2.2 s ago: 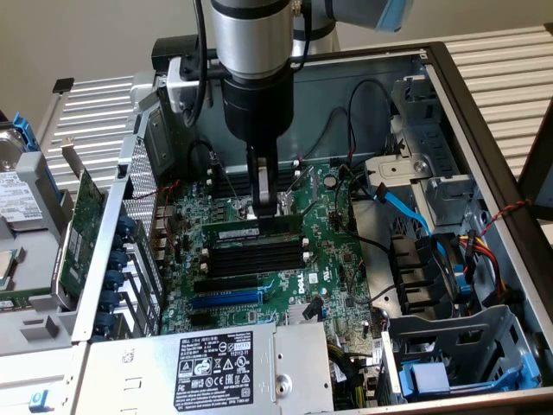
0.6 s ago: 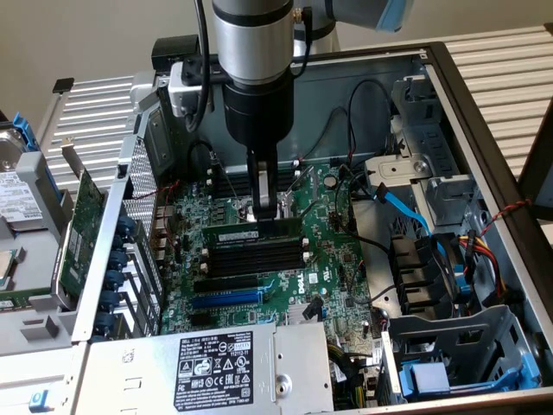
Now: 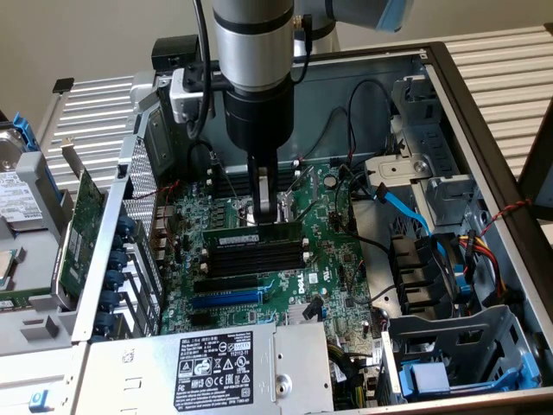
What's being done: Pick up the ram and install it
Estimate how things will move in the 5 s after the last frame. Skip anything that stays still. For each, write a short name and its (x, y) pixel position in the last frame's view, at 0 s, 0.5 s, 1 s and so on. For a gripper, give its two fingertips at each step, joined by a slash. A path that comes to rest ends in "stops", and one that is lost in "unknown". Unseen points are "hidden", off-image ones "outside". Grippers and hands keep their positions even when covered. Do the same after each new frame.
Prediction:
green RAM stick: (253, 235) (254, 238) (254, 241) (254, 242) (254, 243) stops
black robot gripper: (267, 239)/(266, 234) (268, 242)/(267, 238) (268, 244)/(267, 240) (268, 246)/(267, 241) (268, 247)/(267, 242) stops

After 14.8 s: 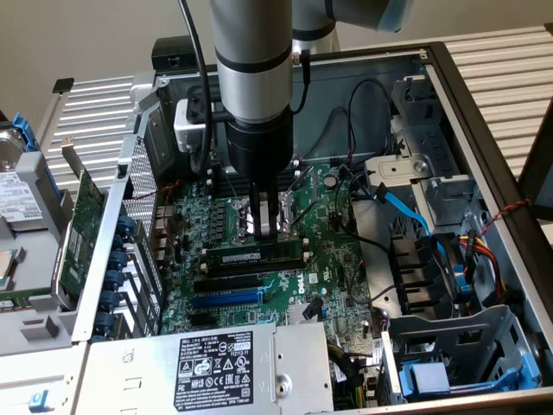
black robot gripper: (268, 257)/(267, 252) (268, 257)/(267, 253) (268, 260)/(267, 253) (268, 262)/(267, 252) (267, 260)/(266, 250) (266, 256)/(265, 246) (264, 253)/(264, 243) (263, 252)/(262, 242) (263, 251)/(262, 243) stops

